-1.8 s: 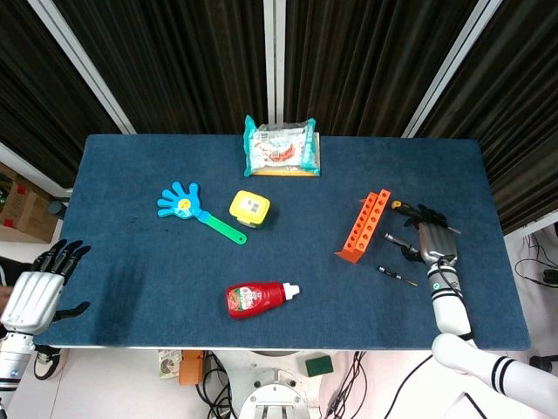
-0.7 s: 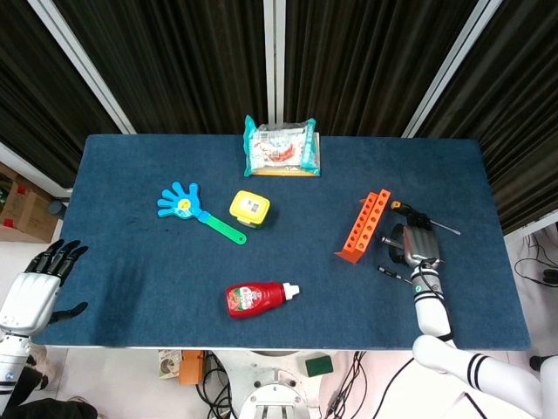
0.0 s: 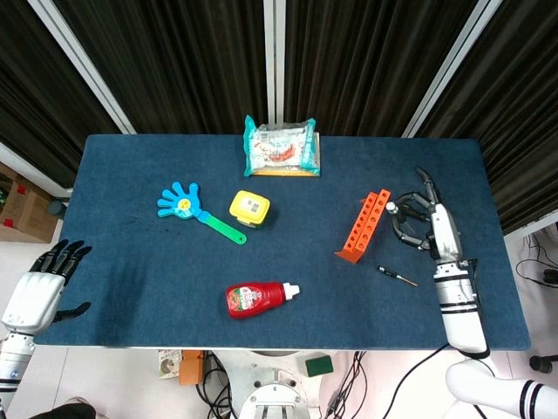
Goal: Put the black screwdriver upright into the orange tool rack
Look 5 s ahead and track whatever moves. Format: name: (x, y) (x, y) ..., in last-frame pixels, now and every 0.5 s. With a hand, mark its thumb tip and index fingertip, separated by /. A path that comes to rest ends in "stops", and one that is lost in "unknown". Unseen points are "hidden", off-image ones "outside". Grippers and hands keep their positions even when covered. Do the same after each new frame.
black screwdriver with silver cap: (401, 220) (375, 221) (373, 221) (372, 220) (370, 222) (371, 223) (371, 225) stops
right robot hand: (395, 216)/(395, 204) (371, 217)/(374, 204) (371, 218)/(373, 204) (369, 217)/(372, 204) (367, 221)/(371, 208) (370, 222)/(373, 209) (371, 226)/(373, 212) (370, 230)/(373, 217) (369, 237)/(373, 214) (377, 240)/(384, 203) (389, 238)/(395, 197)

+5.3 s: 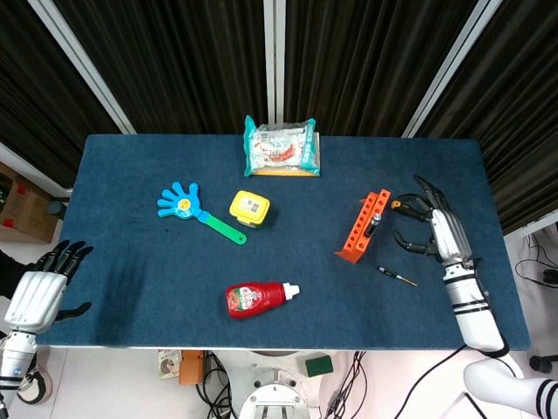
small thin black screwdriver: (396, 276) (396, 276) (396, 276) (396, 276) (396, 276) (396, 276) (396, 276) (396, 276) (396, 276) (396, 275) (400, 264)
right robot hand: (394, 233)/(397, 199) (387, 233)/(385, 204) (380, 236)/(375, 211) (374, 242)/(368, 218) (384, 241)/(380, 210) (411, 252)/(410, 224) (415, 271)/(413, 255) (391, 277)/(389, 259) (387, 275)/(385, 265) (386, 274)/(382, 266) (390, 261)/(388, 253)

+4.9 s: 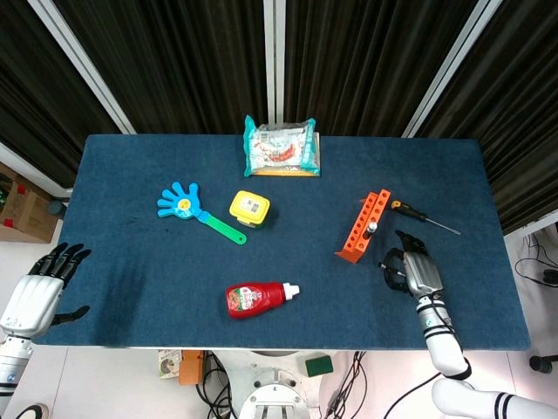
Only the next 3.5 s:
small thin black screwdriver: (398, 272) (405, 242) (393, 200) (384, 198) (381, 199) (382, 199) (381, 204) (380, 207)
right robot hand: (386, 271)/(384, 263) (402, 236)/(399, 228) (394, 200)/(394, 189) (387, 200)/(386, 189) (384, 200)/(384, 189) (386, 198)/(386, 189) (380, 207)/(398, 182) (386, 213)/(415, 175)

